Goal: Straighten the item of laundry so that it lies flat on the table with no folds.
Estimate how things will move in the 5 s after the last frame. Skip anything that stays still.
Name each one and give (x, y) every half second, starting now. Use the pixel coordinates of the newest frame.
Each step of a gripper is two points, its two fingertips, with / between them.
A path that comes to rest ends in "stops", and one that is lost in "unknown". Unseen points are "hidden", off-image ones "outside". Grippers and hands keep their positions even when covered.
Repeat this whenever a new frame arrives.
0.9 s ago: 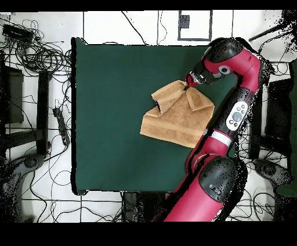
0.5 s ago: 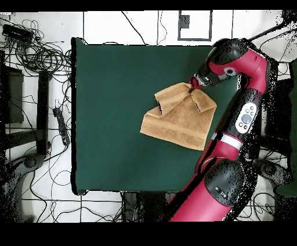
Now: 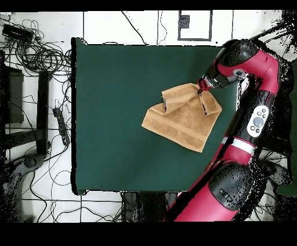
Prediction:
tan towel: (184, 117) (185, 118) (185, 118) (187, 116) (187, 112) (187, 107) (186, 103) (185, 99) (184, 97) (184, 94) (183, 90)
gripper: (200, 93)/(200, 93) (203, 94)/(203, 94) (203, 95)/(203, 95) (204, 92)/(204, 92) (206, 86)/(206, 86) (203, 81)/(204, 81) (201, 76)/(201, 76) (198, 73)/(198, 72) (195, 71)/(195, 70) (193, 67)/(193, 67) (189, 60)/(189, 60)

